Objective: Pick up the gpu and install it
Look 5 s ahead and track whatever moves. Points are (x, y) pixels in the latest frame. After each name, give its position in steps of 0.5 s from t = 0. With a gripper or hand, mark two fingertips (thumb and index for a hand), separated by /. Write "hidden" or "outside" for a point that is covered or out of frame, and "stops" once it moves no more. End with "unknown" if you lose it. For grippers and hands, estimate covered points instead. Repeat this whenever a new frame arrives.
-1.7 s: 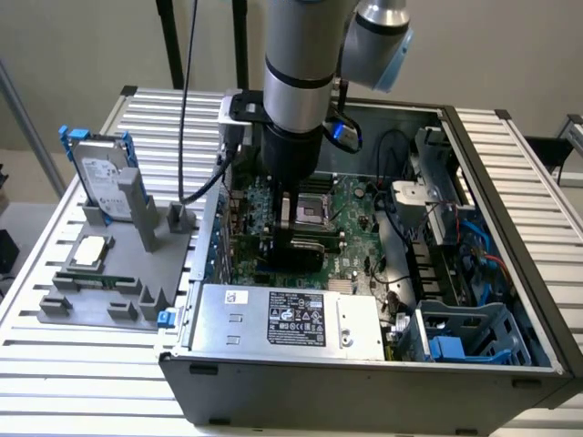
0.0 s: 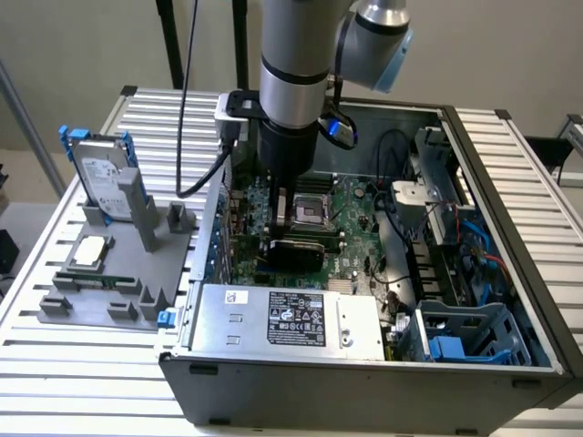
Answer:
robot gripper: (276, 239)/(277, 233) (275, 241)/(276, 235) (275, 239)/(276, 233) (274, 233)/(275, 226) (267, 231)/(268, 225) (258, 231)/(259, 224) (249, 230)/(251, 224) (243, 230)/(245, 224) (240, 230)/(242, 223) stops

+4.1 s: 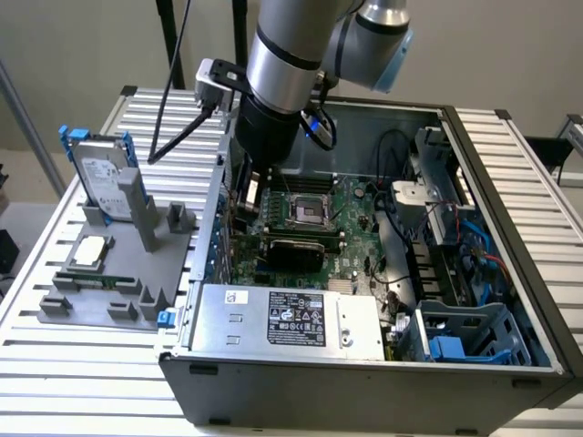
human hand: outside outside outside outside outside outside (37, 32)/(50, 41) (55, 49)/(67, 62) (73, 67)/(85, 82) outside outside

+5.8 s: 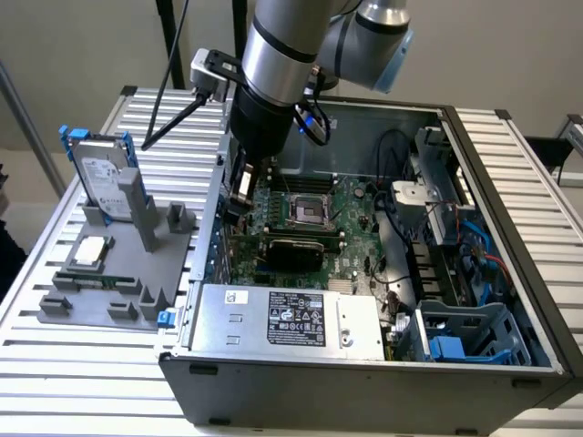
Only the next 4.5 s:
robot gripper: (230, 224)/(232, 218) (230, 224)/(232, 218) (231, 224)/(233, 217) (234, 223)/(236, 216) (240, 223)/(242, 217) (248, 225)/(250, 218) (257, 226)/(259, 220) (267, 228)/(269, 222) (276, 229)/(277, 223) (283, 230)/(284, 224)

